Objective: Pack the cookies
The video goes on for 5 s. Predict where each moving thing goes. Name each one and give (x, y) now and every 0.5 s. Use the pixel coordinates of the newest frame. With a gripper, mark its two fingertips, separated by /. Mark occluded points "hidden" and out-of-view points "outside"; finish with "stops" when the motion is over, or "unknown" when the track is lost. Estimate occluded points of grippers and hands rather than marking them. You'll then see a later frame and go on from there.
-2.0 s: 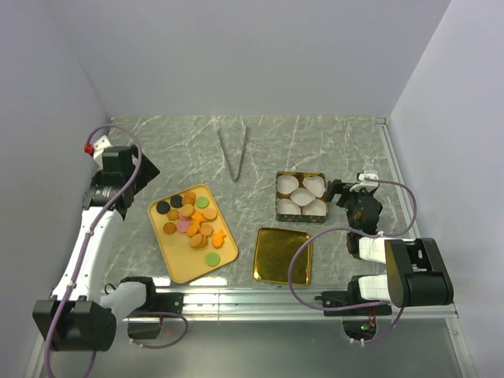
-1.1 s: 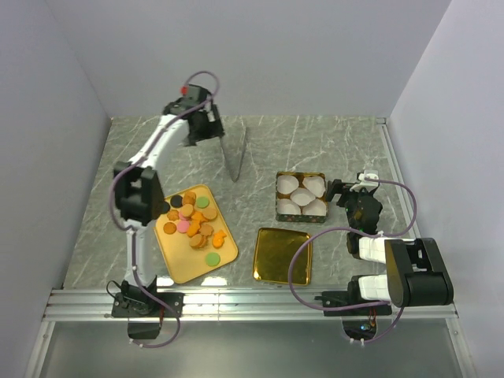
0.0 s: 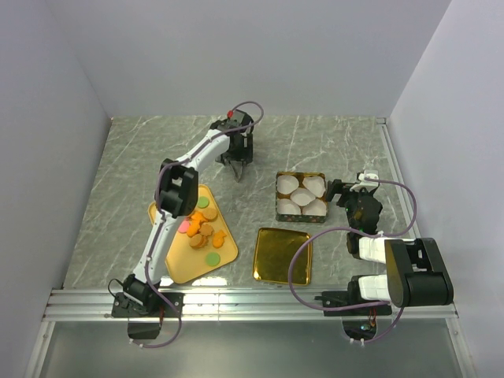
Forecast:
metal tongs: (235, 149) (230, 142) (220, 127) (202, 143) (181, 183) (181, 198) (184, 207) (184, 212) (183, 210) (185, 195) (214, 176)
round orange cookie: (187, 210) (187, 210) (187, 210) (187, 210) (187, 210) hidden hidden hidden hidden (192, 193) (223, 176)
robot's left gripper: (224, 164)/(245, 164) (224, 159)/(238, 158) (216, 147)/(230, 145) (196, 162)/(211, 159) (168, 195)/(186, 191) (166, 218)/(185, 214) (173, 226)/(189, 221) (178, 225)/(190, 221) (177, 224)/(187, 221) (178, 208)/(187, 205) (204, 184)/(214, 182)
robot's right gripper: (330, 181)/(355, 182) (331, 179)/(355, 181) (337, 139)/(363, 145) (301, 121)/(316, 135) (308, 161)/(324, 174) (313, 188)/(330, 200) (312, 195)/(331, 204) (311, 196)/(330, 204) (311, 197)/(329, 204) (311, 197)/(330, 204) (323, 196)/(343, 205)

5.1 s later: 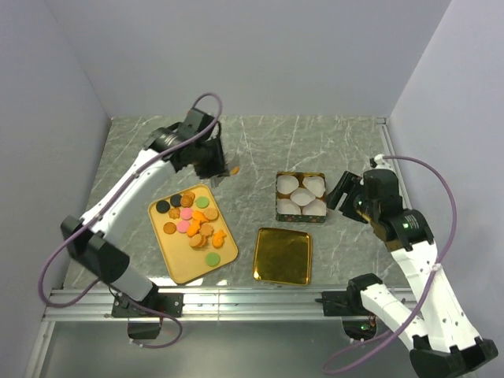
metal tongs: (224, 170) (274, 161) (280, 175) (279, 177) (270, 166) (239, 178) (210, 198) (193, 205) (184, 201) (186, 202) (187, 206)
round orange cookie: (234, 170) (285, 163) (289, 180) (292, 186) stops
robot's left gripper: (219, 176)/(228, 174) (269, 167)/(278, 166) (274, 182)/(283, 182) (274, 185)/(280, 185) (272, 173)/(278, 173) (233, 180)/(242, 180) (197, 215)/(213, 213) (180, 219)/(200, 214) (173, 213)/(192, 209) (177, 215)/(193, 212) (179, 218)/(193, 216)
robot's right gripper: (327, 199)/(347, 207) (338, 209)/(359, 219) (340, 214)/(361, 224) (339, 214)/(360, 224) (338, 215)/(360, 224) (333, 212)/(355, 220) (325, 210)/(346, 217) (320, 214)/(341, 222) (314, 217)/(334, 222) (308, 216)/(332, 220) (307, 217)/(331, 221)

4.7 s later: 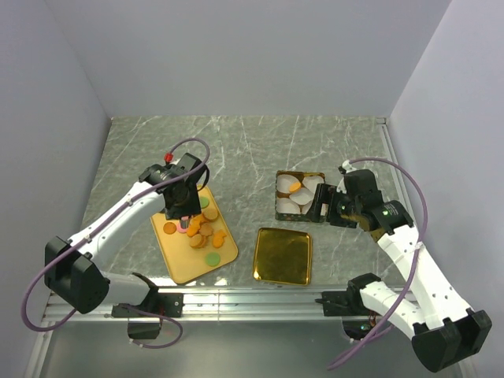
metal tongs: (187, 204) (187, 208) (187, 204) (186, 196) (196, 173) (227, 160) (261, 156) (285, 164) (296, 174) (299, 177) (301, 177)
orange swirl cookie: hidden hidden hidden hidden (203, 158) (233, 149) (268, 146) (294, 159) (305, 170) (309, 172) (315, 180)
robot's left gripper: (178, 217)/(193, 215) (181, 218)/(193, 216) (183, 215)/(192, 213) (181, 209)/(190, 207) (189, 180)/(198, 179) (222, 165)/(231, 164) (256, 160)/(265, 160) (279, 171)/(287, 172) (289, 180)/(297, 181) (292, 184)/(300, 185) (291, 184)/(301, 186)
robot's right gripper: (307, 216)/(331, 220) (307, 217)/(331, 221) (307, 216)/(330, 220) (306, 216)/(329, 220) (312, 217)/(336, 222) (325, 225)/(350, 230) (348, 221)/(371, 231) (361, 229)/(382, 239) (364, 231)/(388, 241) stops

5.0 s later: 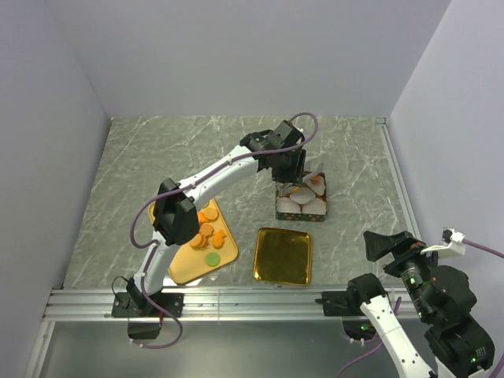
metal tongs: (301, 177) (303, 171) (273, 158) (224, 177) (196, 212) (198, 215) (199, 218) (200, 220) (201, 223) (201, 226) (200, 227)
robot's left gripper: (291, 184)/(301, 186) (294, 178)/(305, 180) (266, 161)/(278, 162) (214, 185)/(226, 185) (187, 221)/(199, 219) (187, 224)/(201, 223) (187, 225)/(203, 226) (188, 226)/(203, 227) (185, 229)/(199, 230) (189, 233)/(205, 233) (188, 234)/(203, 235)
robot's right gripper: (367, 231)/(391, 242) (365, 231)/(389, 242) (347, 226)/(370, 235) (315, 211)/(336, 218) (296, 204)/(315, 210) (298, 208)/(317, 213) (298, 208)/(317, 213) (300, 213)/(320, 217) (302, 217)/(322, 222) stops

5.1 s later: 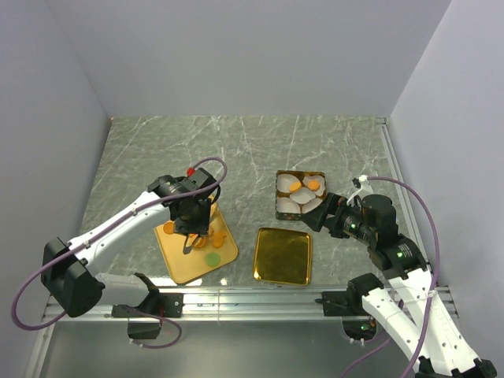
metal tongs: (200, 228) (201, 228) (197, 220) (199, 199) (219, 186) (262, 191) (285, 197) (292, 197) (294, 197) (297, 196) (295, 190)
round orange cookie: (210, 213) (210, 212) (205, 204) (207, 184) (228, 173) (272, 179) (294, 188) (300, 190) (301, 190) (304, 196) (304, 199)
robot's left gripper: (188, 234)/(203, 235) (190, 235)/(201, 236) (188, 229)/(198, 230) (190, 206)/(200, 206) (211, 193)/(221, 194) (258, 193)/(268, 195) (273, 203)/(283, 205) (280, 203)/(289, 205) (282, 202)/(291, 205) (283, 200)/(295, 204) (284, 194)/(297, 198)
robot's right gripper: (302, 217)/(321, 222) (301, 217)/(321, 222) (300, 217)/(321, 222) (301, 218)/(321, 222) (314, 219)/(335, 224) (328, 220)/(350, 229) (331, 220)/(352, 230) (330, 220)/(351, 231) (329, 219)/(350, 230) (327, 218)/(348, 228) (327, 216)/(347, 227)

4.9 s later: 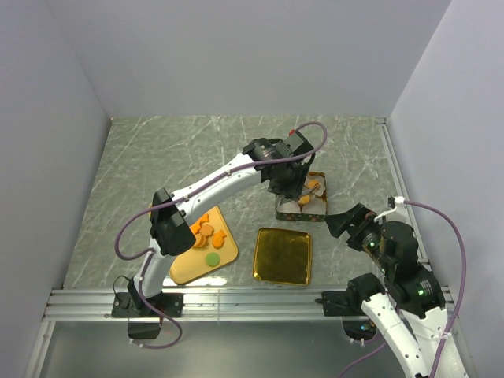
metal tongs: (298, 191) (284, 185) (224, 205) (195, 234) (190, 246) (189, 252) (183, 262) (188, 247) (191, 238) (192, 245) (188, 255)
robot's left gripper: (284, 196)/(297, 199) (270, 192)/(284, 196) (213, 213)/(228, 214) (185, 243)/(200, 240) (180, 258)/(194, 255) (178, 260)/(192, 256) (174, 269)/(186, 265) (181, 261)/(189, 257) (189, 246)/(196, 244) (182, 254)/(196, 250) (176, 264)/(193, 259)
robot's right gripper: (327, 217)/(347, 227) (325, 215)/(345, 226) (319, 212)/(339, 222) (313, 211)/(332, 221) (312, 212)/(331, 221) (311, 216)/(332, 224) stops

